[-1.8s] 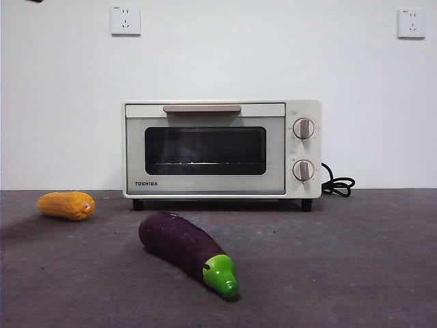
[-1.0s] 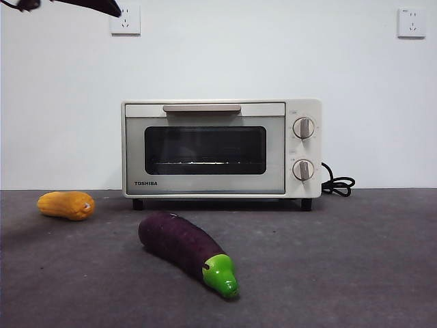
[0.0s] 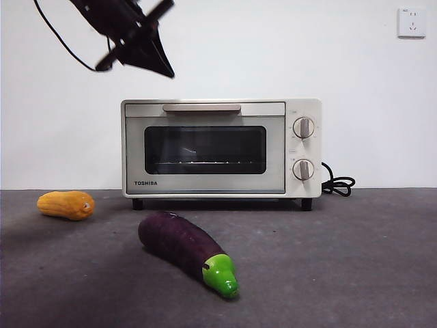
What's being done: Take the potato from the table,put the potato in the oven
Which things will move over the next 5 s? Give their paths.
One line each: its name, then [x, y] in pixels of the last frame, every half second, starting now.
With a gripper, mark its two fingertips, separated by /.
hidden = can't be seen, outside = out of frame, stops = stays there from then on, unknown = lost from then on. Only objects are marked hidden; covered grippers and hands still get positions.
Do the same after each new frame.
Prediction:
oven door with glass window: [206, 149] [206, 149] [205, 149] [204, 149] [203, 151] [200, 173] [200, 195] stops
left gripper: [171, 78]/[174, 75] [177, 97]/[180, 95] [181, 105]/[184, 104] [185, 109]/[188, 107] [186, 117]/[190, 115] [182, 174]/[186, 173] [183, 199]/[188, 199] [179, 94]/[184, 94] outside outside outside

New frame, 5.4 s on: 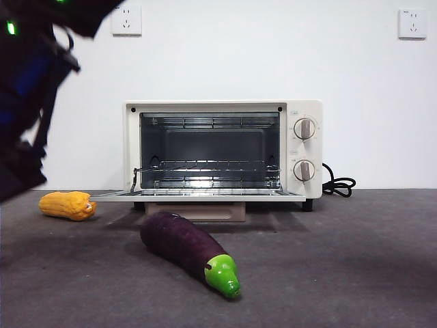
brown potato: hidden hidden [28, 95] [72, 3] hidden [240, 3] [229, 68] [213, 131] [213, 137] [217, 139] [220, 144]
right gripper: outside outside outside [41, 1]/[92, 12] outside [215, 3]/[266, 12] [206, 71]/[250, 81] [192, 137]/[228, 144] [193, 143]/[226, 150] [197, 145]/[229, 153] [201, 147]/[233, 157]

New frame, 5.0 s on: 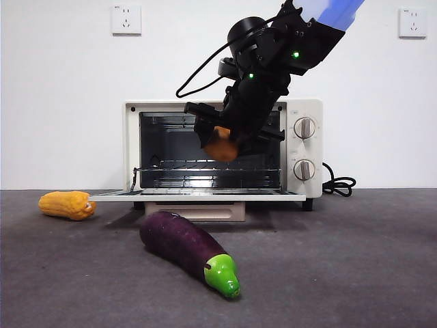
left gripper: outside outside outside outside [57, 61]/[62, 56] [41, 116]/[46, 111] [52, 161]/[55, 156] [71, 197]/[74, 193] [72, 214]/[76, 210] [81, 217]/[85, 213] [94, 219]/[97, 215]
right gripper: [201, 148]/[231, 156] [194, 147]/[243, 159] [208, 38]/[264, 46] outside outside outside outside outside outside outside outside

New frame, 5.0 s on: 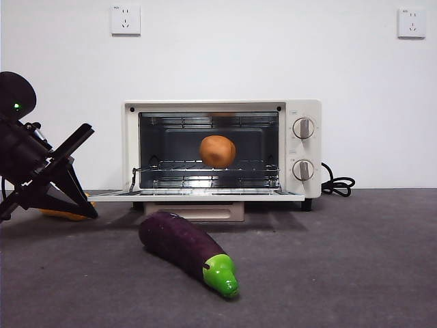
oven door with glass window: [200, 197] [200, 190] [201, 179] [202, 160] [204, 150] stops
brown potato: [218, 152] [218, 150] [218, 146] [218, 142] [219, 143] [219, 148] stops
left gripper: [95, 219]/[98, 215] [101, 208]/[103, 205] [109, 195]/[111, 192] [121, 159]/[122, 156] [130, 122]/[131, 119] [129, 116]/[131, 113] [122, 94]/[124, 91] [115, 74]/[117, 72] outside outside outside

